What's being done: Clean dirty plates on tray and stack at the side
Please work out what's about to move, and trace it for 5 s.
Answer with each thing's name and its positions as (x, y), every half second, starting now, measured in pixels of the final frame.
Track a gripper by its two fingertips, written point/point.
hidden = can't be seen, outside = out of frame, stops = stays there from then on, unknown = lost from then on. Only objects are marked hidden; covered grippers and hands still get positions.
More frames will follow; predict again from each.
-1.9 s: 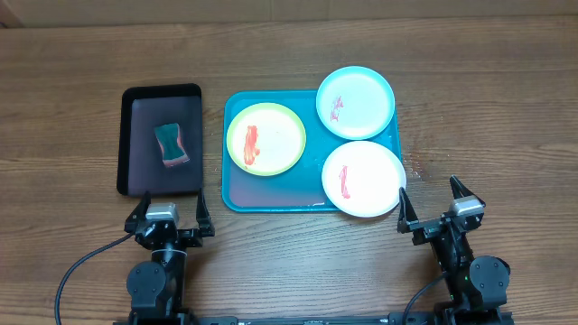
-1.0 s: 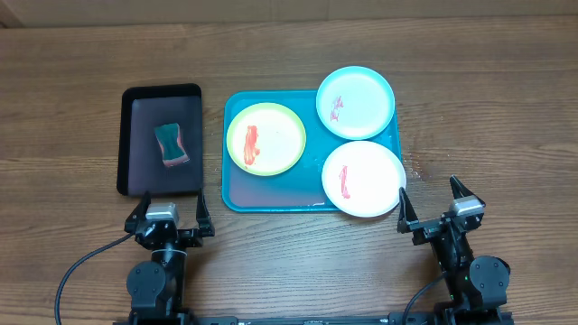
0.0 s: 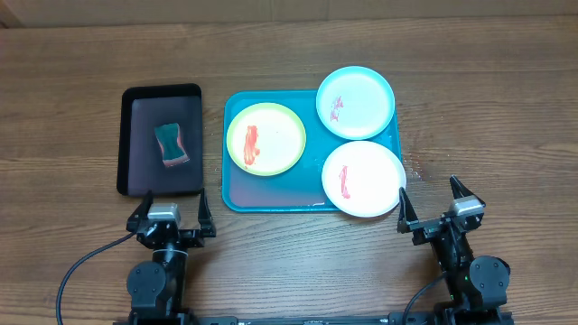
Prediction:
robot's left gripper: (153, 192)/(202, 190) (176, 188)/(223, 196) (162, 178)/(214, 187) (183, 135)/(236, 145) (217, 106)/(264, 122) (189, 131)/(234, 127) (168, 130)/(201, 115) (158, 132)/(192, 118) (162, 136)/(186, 124) (159, 137)/(183, 125) (158, 146)/(180, 135)

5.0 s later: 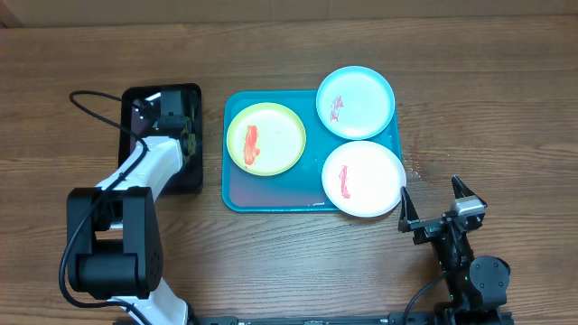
green and pink sponge: hidden hidden hidden (171, 148) (171, 148) (172, 148) (172, 149) (172, 149) (172, 150) (178, 133) (190, 122)
robot's left gripper: (158, 146)/(180, 135) (162, 145)/(178, 137) (160, 155)/(175, 146) (162, 154)/(176, 145) (165, 152)/(176, 145) (165, 148)/(175, 143) (165, 145)/(174, 141) (168, 149)/(174, 145) (171, 151)/(172, 151) (178, 117)/(178, 117) (184, 118)/(184, 118)

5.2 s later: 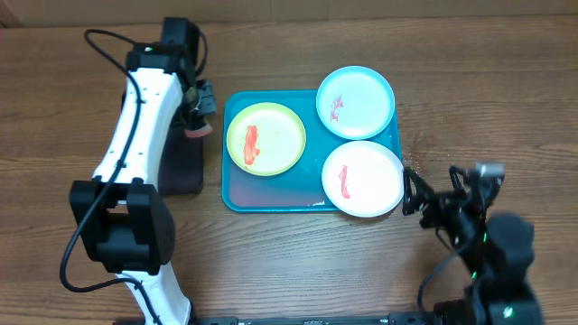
green and pink sponge: (196, 122) (225, 122) (233, 120) (235, 120) (238, 125) (242, 132) (244, 142) (246, 151) (257, 161) (274, 164) (272, 147)
robot's left gripper: (197, 117)/(197, 117) (234, 118)/(234, 118) (234, 115)/(234, 115) (235, 113)/(235, 113) (238, 123)/(238, 123) (245, 125)/(245, 125) (248, 152)/(248, 152) (258, 143)/(258, 143) (251, 162)/(251, 162) (278, 164)/(278, 164) (269, 139)/(269, 139)
robot's right gripper: (404, 167)/(450, 165) (372, 100)/(410, 99) (318, 127)/(342, 129) (303, 136)/(319, 137) (306, 140)/(313, 140) (310, 144)/(310, 144) (310, 144)/(310, 144) (310, 144)/(310, 144) (309, 149)/(309, 149) (304, 156)/(304, 156) (305, 154)/(305, 154)

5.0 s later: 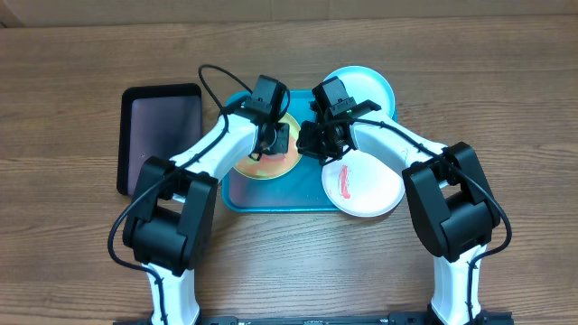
green and pink sponge: (274, 148) (273, 147) (274, 147) (276, 149) (278, 163) (275, 164) (258, 146) (248, 156) (253, 146) (263, 145) (283, 154)
robot's left gripper: (271, 141)/(271, 141) (255, 139)/(255, 139) (284, 155)/(284, 155) (266, 144)/(266, 144) (250, 161)/(250, 161) (287, 157)/(287, 157) (254, 142)/(254, 142) (247, 162)/(247, 162) (266, 130)/(267, 130) (247, 152)/(247, 152) (288, 150)/(288, 150)

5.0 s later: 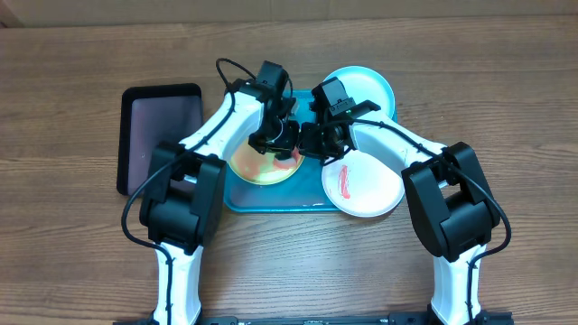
green and pink sponge: (284, 154) (259, 136) (252, 125) (248, 118) stops
yellow plate: (266, 149) (267, 152) (274, 159) (283, 158) (294, 144) (305, 125) (312, 105) (312, 99) (312, 99) (312, 112) (308, 140)
robot's left gripper: (286, 149)/(287, 149) (245, 132)/(246, 132) (245, 105)/(245, 105) (249, 112)/(250, 112) stops
robot's right gripper: (307, 154)/(307, 154) (306, 154)/(306, 154) (307, 160)/(307, 160) (326, 156)/(326, 156) (345, 147)/(345, 147) (349, 138)/(349, 138) (364, 119)/(364, 119) (353, 120)/(353, 120) (354, 119)/(354, 119) (353, 129)/(353, 129) (355, 147)/(355, 147)

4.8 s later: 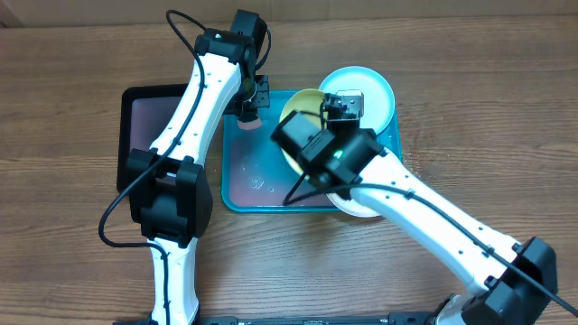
yellow plate: (312, 132) (303, 152) (371, 118) (435, 106) (452, 127) (447, 135) stops
white plate: (363, 179) (363, 179) (363, 179) (363, 179) (363, 179) (363, 179) (363, 179) (363, 179) (363, 181) (357, 185) (306, 164)
robot's right gripper: (357, 140)/(357, 140) (349, 150)/(349, 150) (381, 131)/(381, 131) (484, 133)/(484, 133) (485, 161)/(485, 161) (465, 144)/(484, 157) (406, 171)/(423, 177) (403, 189)/(412, 191) (406, 196)/(408, 196) (403, 201)/(403, 201) (345, 171)/(345, 171)

